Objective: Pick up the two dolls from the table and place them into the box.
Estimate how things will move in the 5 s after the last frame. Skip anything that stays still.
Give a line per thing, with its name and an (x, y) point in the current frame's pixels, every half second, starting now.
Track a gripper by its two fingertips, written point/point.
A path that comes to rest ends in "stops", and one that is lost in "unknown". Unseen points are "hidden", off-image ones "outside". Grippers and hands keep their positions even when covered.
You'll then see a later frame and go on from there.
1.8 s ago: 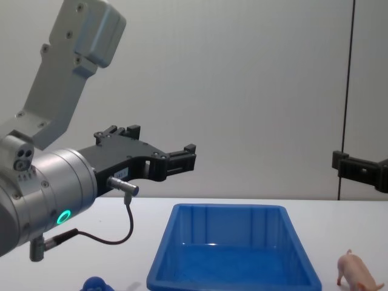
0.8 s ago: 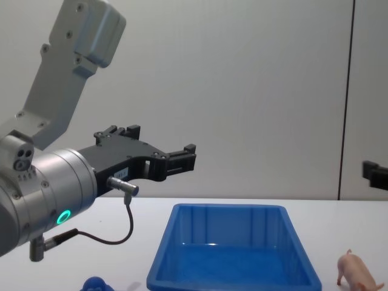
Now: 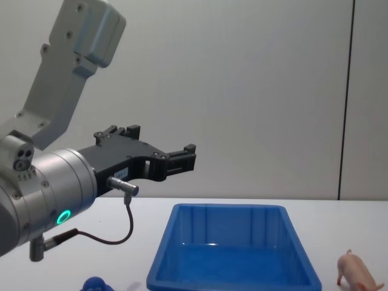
brown toy lion: hidden hidden hidden hidden (387, 206) (345, 192) (304, 194) (265, 261) (254, 281) (252, 284) (252, 284)
robot's right gripper: outside outside outside outside outside (344, 177)/(362, 169) (292, 194)/(310, 185) (260, 213)/(282, 202) (244, 218)/(284, 197) (288, 209)/(329, 189) (326, 224)/(368, 204)

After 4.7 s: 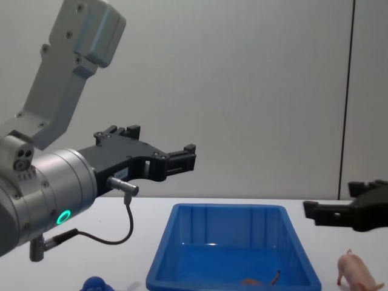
pink toy pig: (357, 273) (357, 273) (357, 273) (355, 265) (354, 257) (350, 237) (335, 186) (293, 178) (236, 252) (216, 263) (216, 263)
robot's right gripper: (305, 212)/(346, 192) (334, 237)/(375, 215) (340, 280)/(381, 256) outside/(375, 281) outside/(367, 285) (351, 258)/(367, 251) (335, 197)/(351, 190) (292, 194)/(308, 187) (258, 216)/(284, 203) (259, 208)/(300, 186) (298, 199)/(338, 177)

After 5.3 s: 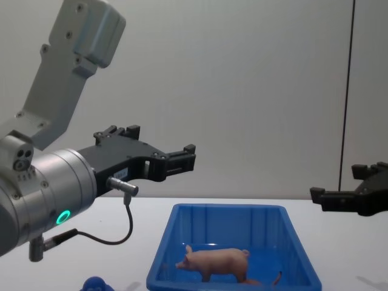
blue toy figure: (96, 287) (96, 287) (96, 287) (96, 287) (96, 287) (97, 287) (100, 283) (98, 257) (133, 202) (187, 197) (206, 238)
robot's left gripper: (135, 131)/(186, 149) (111, 142)/(162, 163) (73, 191)/(126, 212) (59, 238)/(110, 259) (67, 267)/(114, 289) (77, 282)/outside (86, 287)/outside (88, 252)/(106, 263) (125, 197)/(139, 206) (184, 176)/(202, 189) (194, 161)/(232, 188)
robot's right gripper: (313, 198)/(351, 175) (324, 197)/(361, 174) (327, 197)/(364, 173) stops

